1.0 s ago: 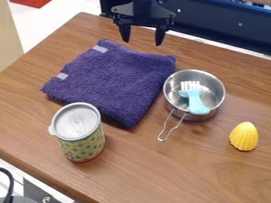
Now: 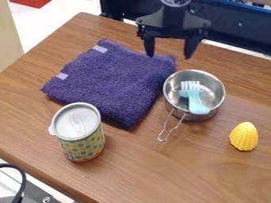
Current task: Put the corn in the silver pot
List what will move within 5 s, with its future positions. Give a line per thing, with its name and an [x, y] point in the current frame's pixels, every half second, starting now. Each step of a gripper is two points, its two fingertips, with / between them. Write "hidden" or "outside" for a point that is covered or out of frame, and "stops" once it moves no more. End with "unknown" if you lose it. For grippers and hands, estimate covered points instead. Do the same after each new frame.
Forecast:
yellow toy corn: [244, 136] [244, 136] [244, 136] [244, 136] [244, 136] [244, 138] [240, 125] [230, 93] [201, 72] [200, 72] [201, 75]
black robot gripper: [151, 57]/[187, 58] [190, 74]/[229, 82] [221, 97]/[258, 114] [227, 113]/[263, 134] [227, 125]/[262, 148] [231, 132]/[258, 149] [226, 121]/[254, 135] [216, 91]/[246, 100] [189, 72]/[215, 77] [187, 73]/[213, 77] [188, 74]/[216, 78]

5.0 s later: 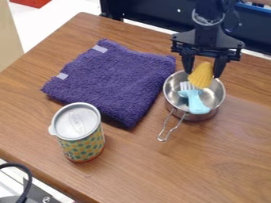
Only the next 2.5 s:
yellow toy corn: [201, 75] [209, 79] stops
black robot gripper: [188, 74]/[216, 78] [185, 75]/[219, 80] [180, 72]/[218, 77] [155, 69]/[193, 72] [118, 68]/[154, 68] [80, 67]/[115, 64]

